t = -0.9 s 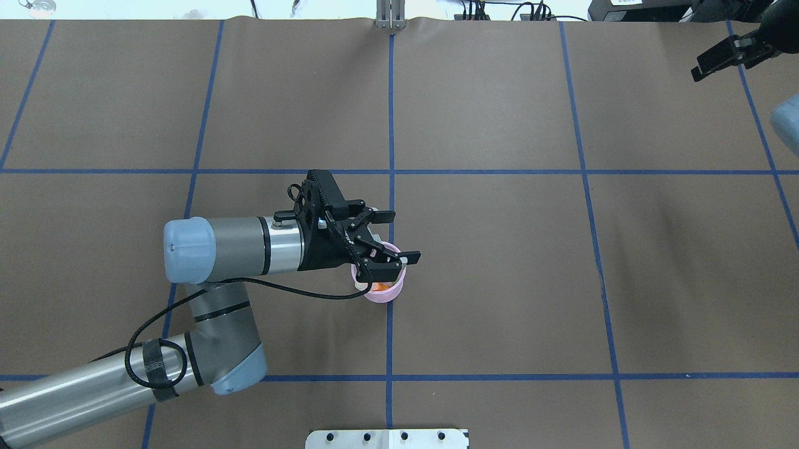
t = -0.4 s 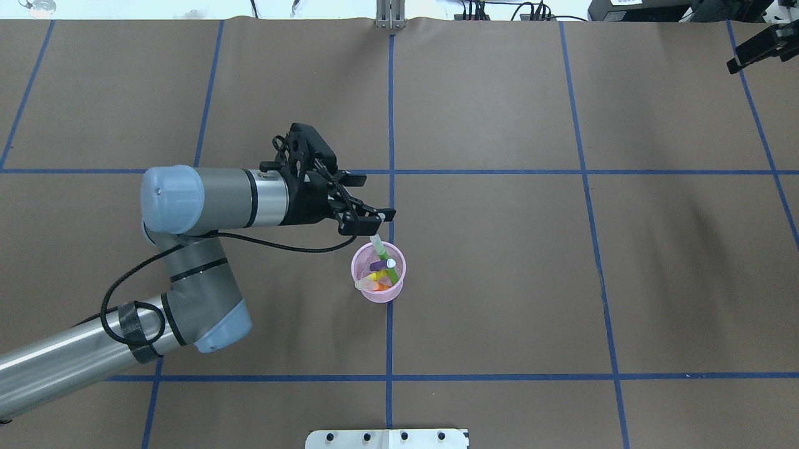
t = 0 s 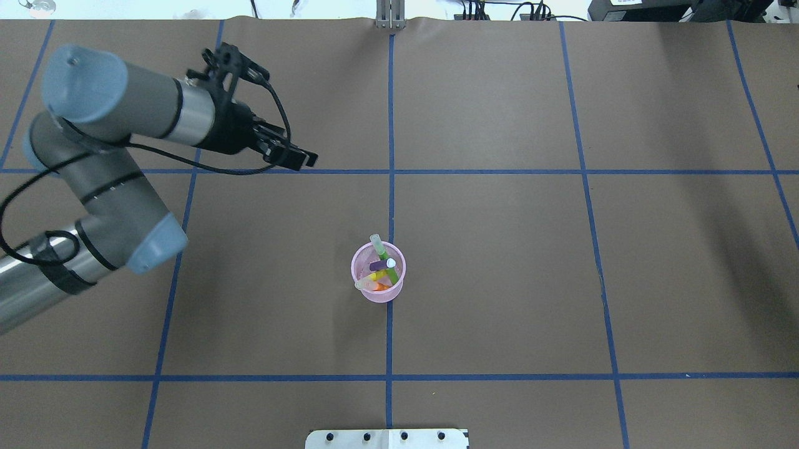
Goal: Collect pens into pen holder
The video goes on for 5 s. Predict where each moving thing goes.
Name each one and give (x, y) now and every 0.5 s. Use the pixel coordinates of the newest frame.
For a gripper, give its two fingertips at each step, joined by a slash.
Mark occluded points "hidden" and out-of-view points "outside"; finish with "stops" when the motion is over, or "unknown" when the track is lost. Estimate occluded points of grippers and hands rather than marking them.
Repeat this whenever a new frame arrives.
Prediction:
robot's left gripper: (289, 139)/(319, 164) (132, 102)/(161, 121) outside/(15, 105) outside outside outside outside outside outside outside outside

